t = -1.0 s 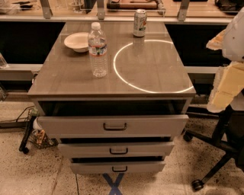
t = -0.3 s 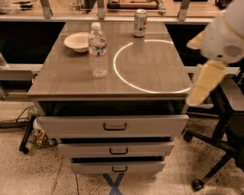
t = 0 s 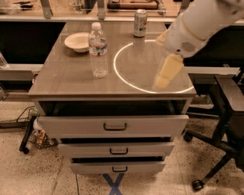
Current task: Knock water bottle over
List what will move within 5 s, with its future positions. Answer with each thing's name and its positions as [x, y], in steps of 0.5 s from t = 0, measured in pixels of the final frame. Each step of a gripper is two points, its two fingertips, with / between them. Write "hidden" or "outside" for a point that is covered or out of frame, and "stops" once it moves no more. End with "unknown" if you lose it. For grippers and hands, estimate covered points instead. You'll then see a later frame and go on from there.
clear plastic water bottle: [98, 51] [98, 51] [98, 51] [98, 51] [97, 50] [97, 43] [98, 31] [101, 41] [109, 61] [115, 64] [116, 64]
robot gripper with yellow fingers: [157, 88]/[156, 41] [130, 80]/[133, 39] [110, 76]/[115, 42] [96, 72]/[102, 48] [91, 64]/[95, 52] [93, 54]/[96, 45] [97, 45]/[100, 35] [106, 53]/[109, 42] [116, 70]/[116, 59] [121, 73]/[119, 62] [123, 72]/[120, 62]

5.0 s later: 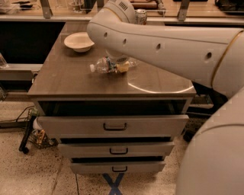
clear plastic water bottle: [116, 64] [118, 67] [120, 68] [121, 69] [121, 70] [117, 67] [115, 64] stops
robot gripper with yellow fingers: [123, 72]/[120, 62] [126, 77]/[120, 60] [127, 79]/[119, 60] [128, 81]/[118, 60] [128, 82]/[117, 60] [127, 77]/[120, 60] [128, 80]/[117, 55] [152, 75]/[138, 48] [186, 80]/[167, 44] [200, 87]/[181, 54] [197, 84]/[181, 49]

